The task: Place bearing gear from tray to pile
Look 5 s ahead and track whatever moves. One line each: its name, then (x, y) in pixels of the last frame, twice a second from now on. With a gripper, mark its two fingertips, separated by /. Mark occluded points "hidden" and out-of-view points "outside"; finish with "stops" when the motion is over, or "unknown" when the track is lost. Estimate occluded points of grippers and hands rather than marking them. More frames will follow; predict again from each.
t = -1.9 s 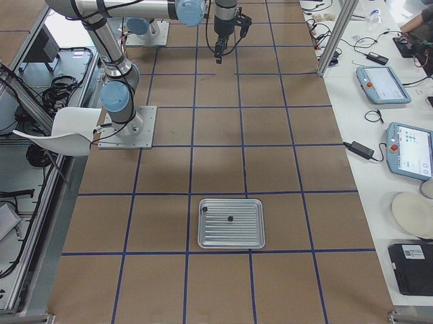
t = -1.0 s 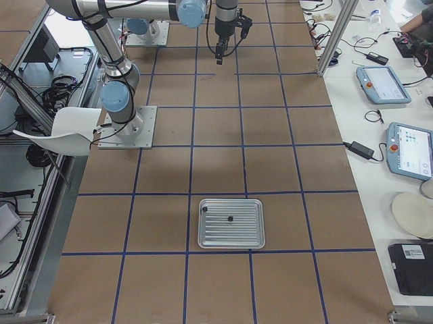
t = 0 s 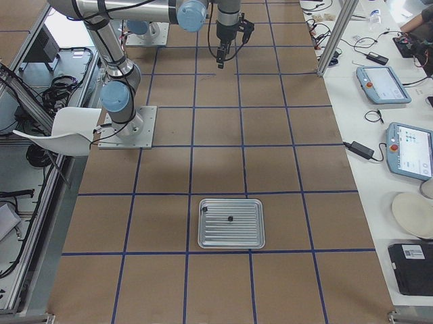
robot's right gripper: (226, 54)/(221, 68) (228, 66)/(223, 81) (224, 102)/(223, 120) (219, 148)/(220, 169) (226, 187)/(227, 209) (230, 200)/(231, 222) (230, 208)/(231, 226) (231, 211)/(230, 228) (231, 213)/(230, 226) (231, 214)/(231, 226) (231, 218)/(231, 223)

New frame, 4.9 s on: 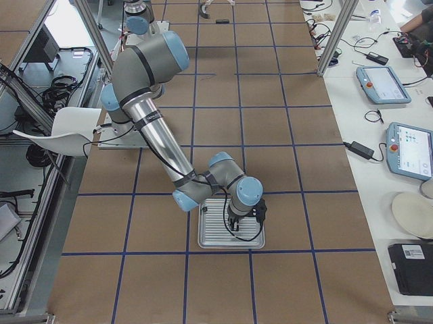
small black bearing gear: (231, 219) (240, 196) (249, 172) (250, 130) (252, 88) (244, 69) (233, 68) (228, 70) (228, 70) (227, 70) hidden
robot's left gripper: outside outside outside outside outside outside outside outside outside outside (231, 14)/(232, 24)
robot's right gripper: (231, 218)/(231, 223) (234, 210)/(234, 215) (249, 163)/(249, 168) (261, 111)/(260, 115) (257, 76)/(256, 79) (246, 66)/(245, 68) (233, 69)/(233, 72) (228, 68)/(227, 71) (229, 65)/(227, 71) (240, 64)/(237, 76) (248, 83)/(244, 97)

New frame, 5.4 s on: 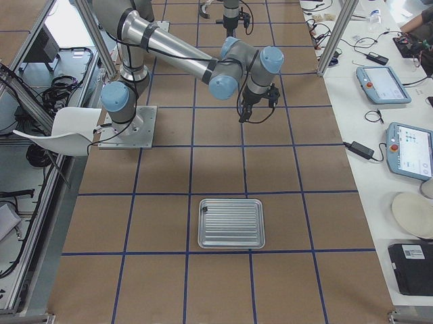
small black bearing gear: hidden hidden (227, 70) (227, 70) (227, 70) (226, 57) (225, 36) (224, 17) (222, 11) stops
small black bearing gear: (205, 209) (205, 209) (205, 209) (205, 209) (205, 209) (205, 209) (205, 209) (205, 209) (205, 209) (206, 210) (212, 195)
robot's left gripper: (229, 40)/(229, 50) (227, 56)/(227, 67) (227, 63)/(228, 73) (227, 66)/(227, 73) (226, 69)/(226, 72) (226, 64)/(226, 67) (224, 38)/(225, 41) (223, 12)/(223, 15) (219, 2)/(219, 5) (219, 6)/(219, 8) (219, 3)/(219, 9)
robot's right gripper: (243, 105)/(241, 121) (229, 140)/(231, 160) (218, 179)/(220, 200) (215, 198)/(215, 219) (209, 199)/(207, 218) (207, 202)/(205, 219) (207, 204)/(205, 219) (205, 205)/(204, 218) (204, 208)/(203, 215) (206, 209)/(205, 215) (221, 193)/(221, 198)

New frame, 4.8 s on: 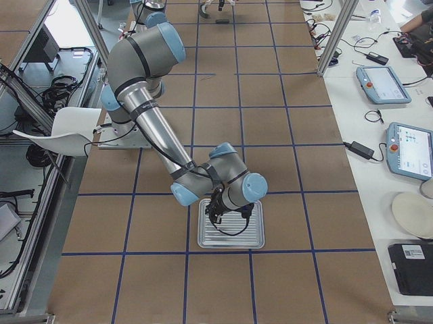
small black bearing gear: (208, 210) (220, 171) (231, 132) (238, 98) (230, 78) (223, 69) (217, 67) stops
robot's left gripper: (219, 7)/(219, 9) outside/(221, 6) outside outside outside outside outside outside outside outside outside/(232, 3)
robot's right gripper: (211, 205)/(211, 210) (235, 164)/(235, 169) (242, 120)/(242, 124) (239, 86)/(238, 90) (231, 69)/(230, 72) (221, 65)/(219, 68) (218, 65)/(216, 68) (221, 63)/(217, 70) (233, 61)/(227, 74) (232, 63)/(228, 77) (229, 58)/(225, 72)

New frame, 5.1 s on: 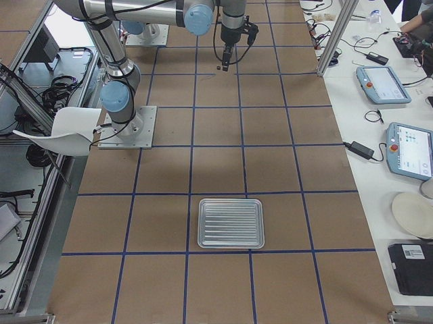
robot's left gripper: outside/(231, 9) (219, 38)/(221, 48) (218, 54)/(219, 64) (219, 61)/(221, 71) (218, 65)/(219, 71) (219, 63)/(219, 67) (222, 40)/(222, 44) (225, 14)/(225, 17) (221, 7)/(221, 10) (219, 8)/(219, 10) (220, 4)/(220, 10)

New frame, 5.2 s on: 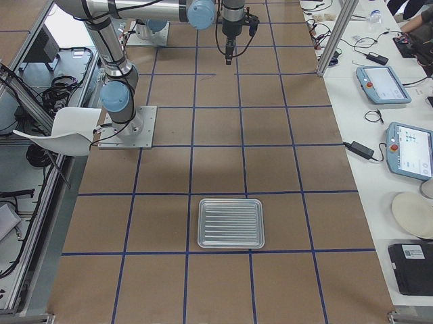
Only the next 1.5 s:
robot's left gripper: (224, 0)/(223, 8) outside/(234, 2) outside/(237, 0) outside

